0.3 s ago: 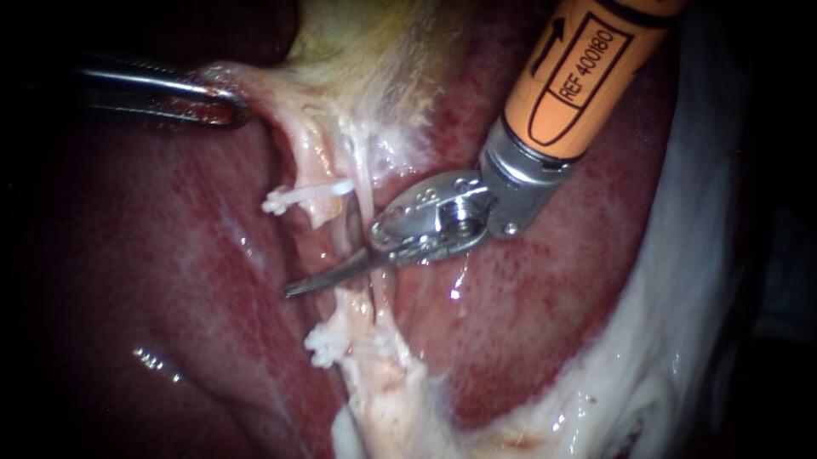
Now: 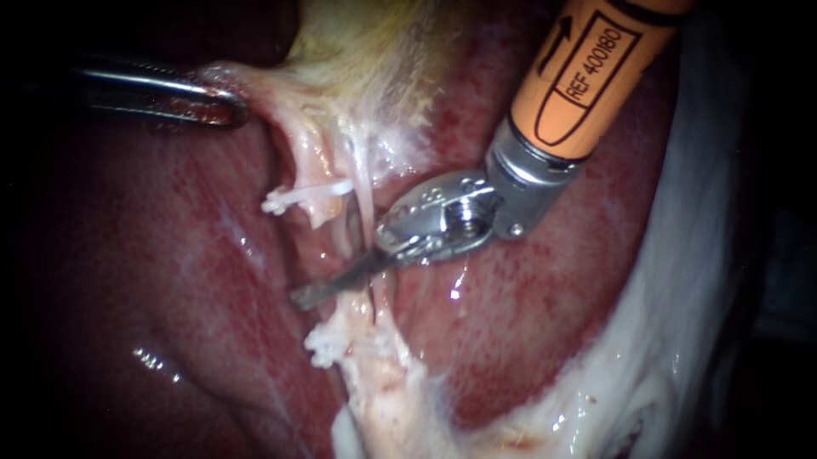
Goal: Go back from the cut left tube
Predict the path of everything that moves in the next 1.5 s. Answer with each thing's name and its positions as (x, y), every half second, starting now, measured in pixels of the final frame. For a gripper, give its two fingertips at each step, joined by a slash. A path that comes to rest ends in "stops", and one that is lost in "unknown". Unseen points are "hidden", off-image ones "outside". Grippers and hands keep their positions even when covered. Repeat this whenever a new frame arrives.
right gripper: (290, 295)/(300, 307) (274, 256)/(297, 317) (387, 236)/(402, 305) (500, 216)/(506, 292)

